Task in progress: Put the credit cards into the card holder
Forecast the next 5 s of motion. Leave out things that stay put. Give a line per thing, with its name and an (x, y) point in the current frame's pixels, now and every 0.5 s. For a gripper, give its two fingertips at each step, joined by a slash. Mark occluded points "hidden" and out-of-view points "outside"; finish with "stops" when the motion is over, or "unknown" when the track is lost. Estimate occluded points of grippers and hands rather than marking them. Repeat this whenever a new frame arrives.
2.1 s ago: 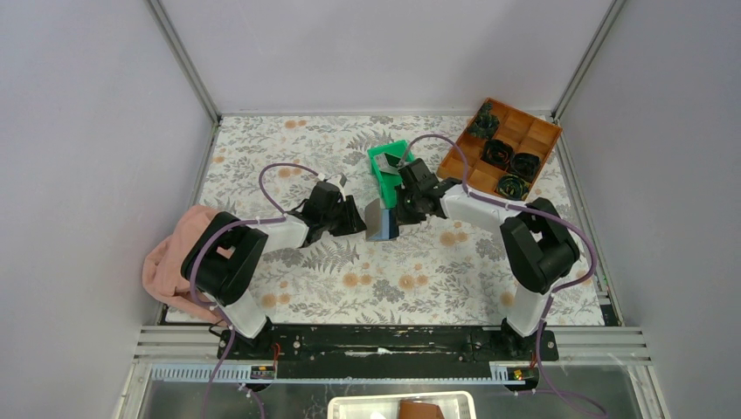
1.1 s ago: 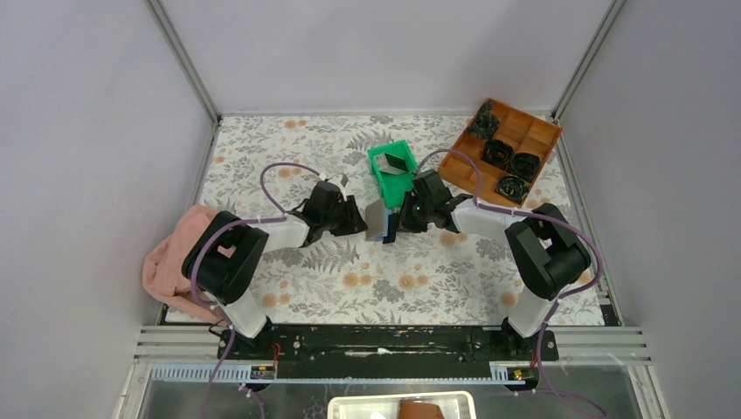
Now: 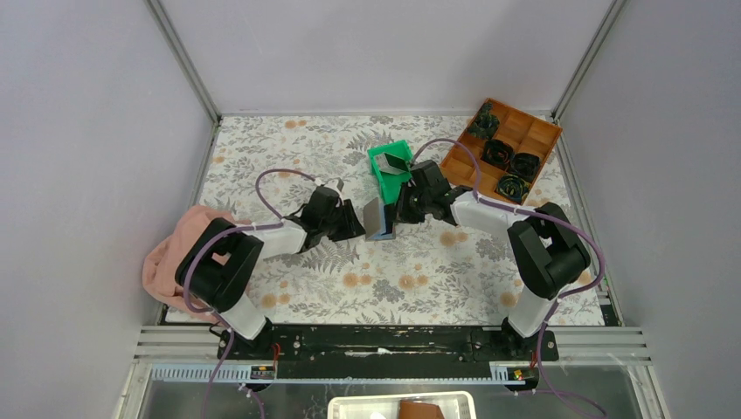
grey and blue card holder: (379, 221) (377, 220) (372, 221) (368, 221) (366, 222) (363, 224) (357, 226) (352, 228) stops
black credit card: (389, 219) (383, 212) (376, 209) (368, 211) (361, 214) (355, 219) (351, 224) stops
robot's left gripper: (353, 232)/(362, 230) (345, 236)/(355, 233) (341, 238)/(351, 235) (342, 239)/(352, 236) (342, 239)/(352, 236) (342, 241)/(352, 238) (337, 248)/(347, 245) (328, 241)/(339, 238) (327, 233)/(338, 229) (333, 224)/(344, 219) (330, 235)/(338, 232)
robot's right gripper: (390, 218)/(390, 218) (385, 212)/(385, 212) (377, 208)/(377, 208) (370, 211)/(370, 211) (361, 212)/(361, 212) (358, 223)/(358, 223) (353, 225)/(353, 225) stops

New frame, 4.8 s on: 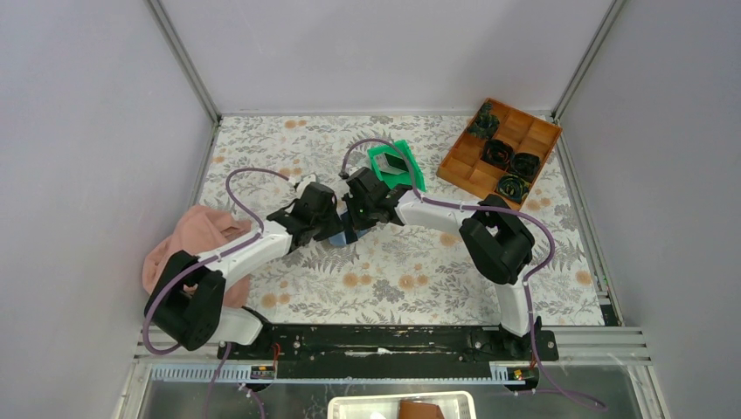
robot's left gripper: (333, 229)/(342, 225) (324, 241)/(332, 238) stops

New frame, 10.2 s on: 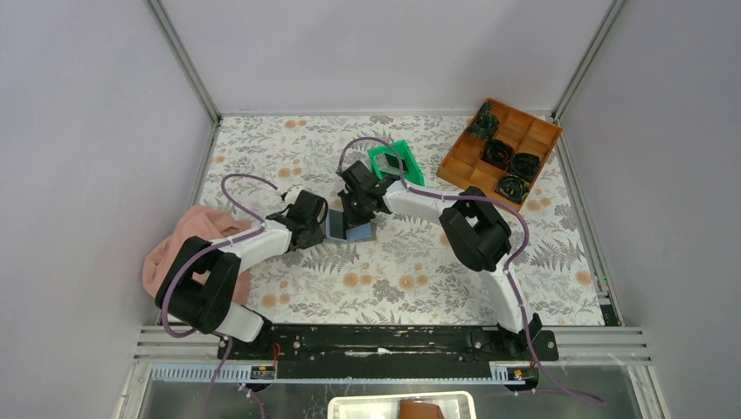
black credit card: (336, 225) (336, 221) (337, 220) (339, 218) (338, 218) (338, 218) (341, 220) (343, 228) (343, 236) stops
robot's left gripper: (314, 239)/(316, 238) (317, 236)/(319, 236) (318, 235)/(320, 234) (319, 233)/(321, 233) (320, 232)/(321, 231) (311, 241)/(314, 240) (317, 205)/(321, 203) (337, 218)/(341, 217) (338, 238)/(342, 236) (332, 244)/(336, 243) (331, 245)/(334, 244)
robot's right gripper: (347, 227)/(347, 227) (342, 225)/(342, 225) (348, 223)/(349, 223) (349, 219)/(349, 219) (346, 221)/(346, 221) (347, 220)/(347, 220) (352, 223)/(352, 223) (355, 238)/(355, 238) (354, 239)/(354, 239) (356, 239)/(356, 239) (367, 237)/(367, 237)

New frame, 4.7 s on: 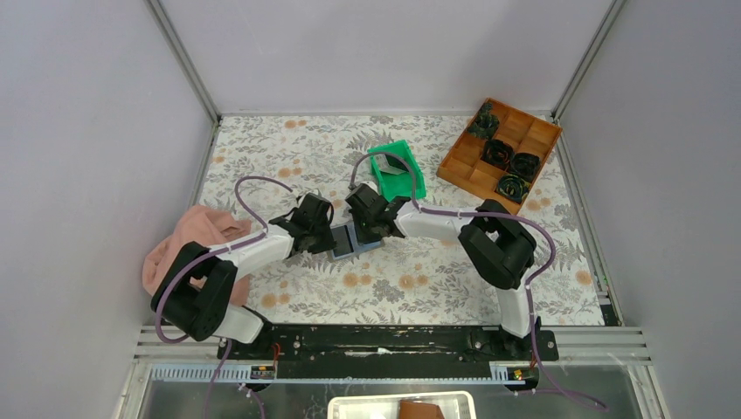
robot's left gripper: (331, 246)/(335, 245) (331, 245)/(335, 244) (334, 240)/(338, 239) (337, 234)/(341, 233) stops
robot's right gripper: (361, 239)/(361, 239) (373, 231)/(373, 231) (364, 211)/(365, 211) (362, 169)/(369, 167) (381, 154)/(393, 153) (384, 159)/(396, 157) (386, 163)/(396, 162) (385, 163)/(392, 162) stops

